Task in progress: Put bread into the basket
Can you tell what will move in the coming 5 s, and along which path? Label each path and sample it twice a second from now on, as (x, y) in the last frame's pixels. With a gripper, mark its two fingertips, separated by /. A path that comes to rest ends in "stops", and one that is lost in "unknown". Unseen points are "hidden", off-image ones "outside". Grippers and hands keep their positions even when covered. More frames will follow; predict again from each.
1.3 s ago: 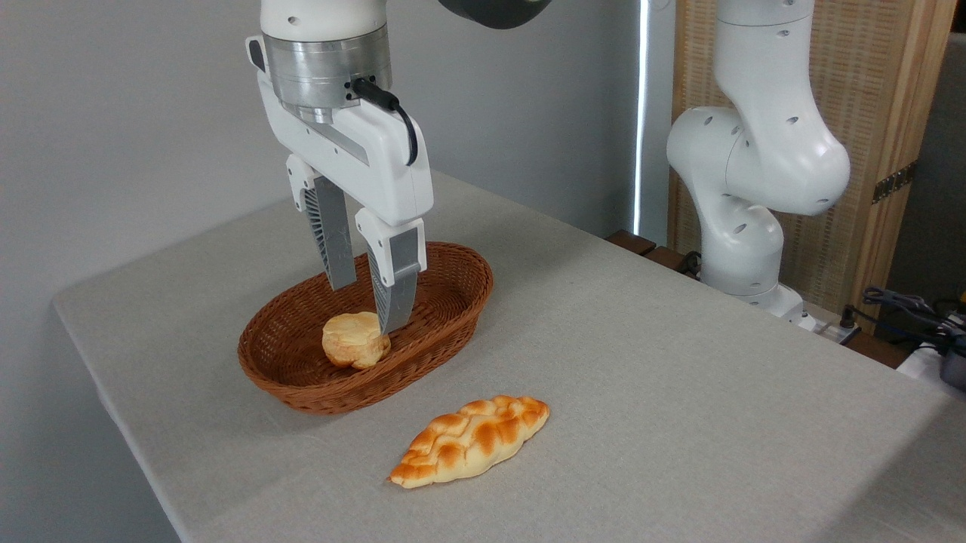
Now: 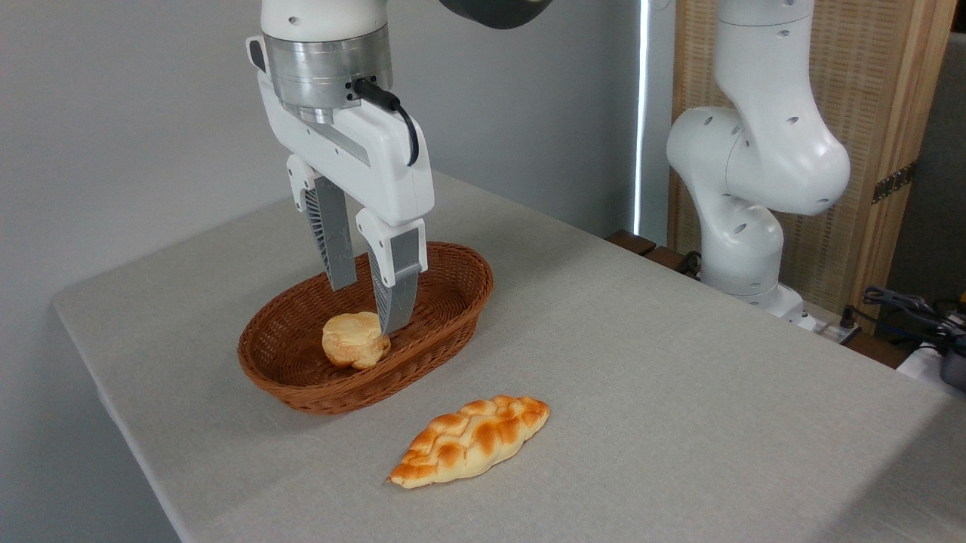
long braided bread: (469, 442) (469, 442) (469, 442) (469, 442) (469, 442) (469, 442) (469, 442) (469, 442) (450, 433) (374, 340) (356, 318)
robot gripper: (343, 285)/(394, 329) (343, 285)/(394, 329) (370, 306)/(421, 350) (401, 342)/(450, 385) (433, 379)/(479, 420) (465, 415)/(509, 456) (465, 419)/(505, 457) (468, 424)/(501, 457) (449, 413)/(480, 442) (375, 323)/(404, 350) (354, 304)/(382, 327)

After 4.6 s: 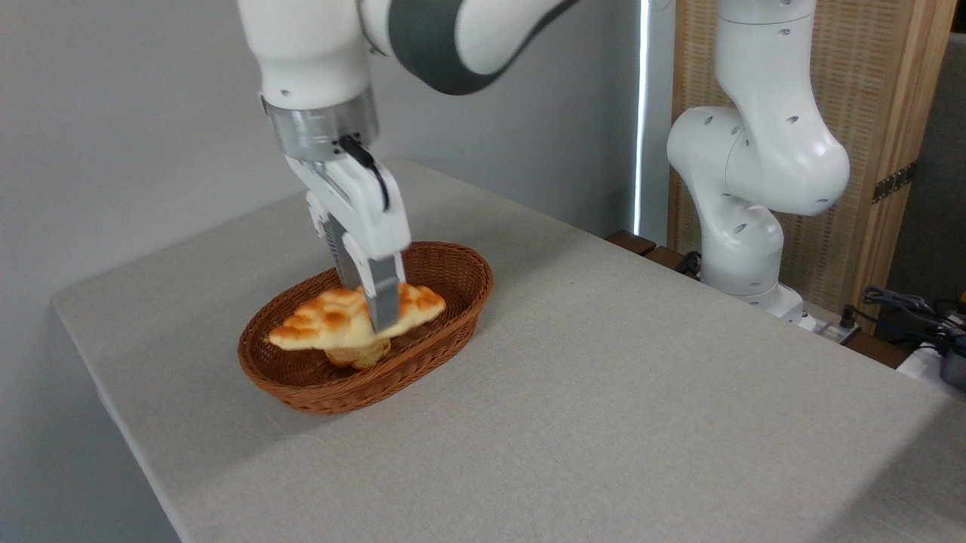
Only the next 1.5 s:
robot gripper: (358, 302)/(386, 327) (354, 304)/(381, 327) (346, 303)/(375, 326) (327, 285)/(366, 318)

